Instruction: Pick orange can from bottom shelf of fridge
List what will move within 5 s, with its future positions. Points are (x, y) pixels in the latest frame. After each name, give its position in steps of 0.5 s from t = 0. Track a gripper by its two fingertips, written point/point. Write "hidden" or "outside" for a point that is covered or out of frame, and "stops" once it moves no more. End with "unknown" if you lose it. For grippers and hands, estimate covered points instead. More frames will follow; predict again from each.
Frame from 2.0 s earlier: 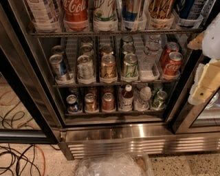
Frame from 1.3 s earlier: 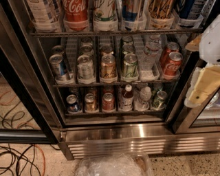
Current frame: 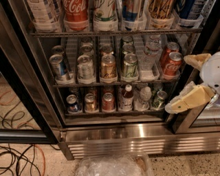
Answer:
robot gripper: (166, 109)/(185, 58) (161, 107)/(183, 59) (148, 105)/(174, 61) (129, 103)/(163, 64) (114, 102)/(154, 69) (113, 104)/(152, 72) (111, 107)/(151, 77) (109, 112)/(148, 85) (104, 117)/(141, 91) (99, 122)/(135, 97) (95, 126)/(131, 101)

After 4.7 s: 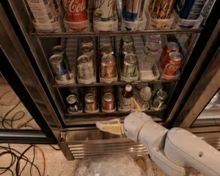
robot gripper: (97, 124)/(133, 99) (94, 128)/(129, 103) (91, 131)/(126, 106) (87, 135)/(123, 110) (84, 138)/(118, 115) (81, 141)/(115, 121) (78, 140)/(112, 121) (75, 137)/(108, 119) (72, 136)/(106, 119) (71, 136)/(106, 118) (71, 130)/(105, 114)

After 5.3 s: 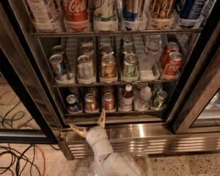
robot gripper: (70, 125)/(104, 110) (71, 122)/(103, 108) (73, 119)/(100, 108) (77, 116)/(96, 109) (78, 115)/(96, 109) (79, 109)/(97, 103) (80, 103)/(98, 97) (82, 102)/(97, 98) stops

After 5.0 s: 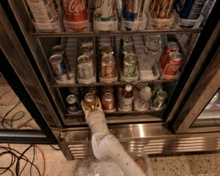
orange can: (90, 102) (90, 100) (91, 98) (91, 99) (90, 102) (89, 105) (89, 109) (92, 110) (94, 113) (97, 114) (100, 114)
robot gripper: (82, 101)/(97, 97) (82, 99)/(97, 95) (82, 98)/(97, 93) (82, 100)/(97, 95) (82, 102)/(97, 96) (81, 107)/(95, 99) (81, 112)/(96, 102) (84, 114)/(98, 104) (85, 117)/(100, 106) (87, 119)/(102, 107) (90, 120)/(106, 106)

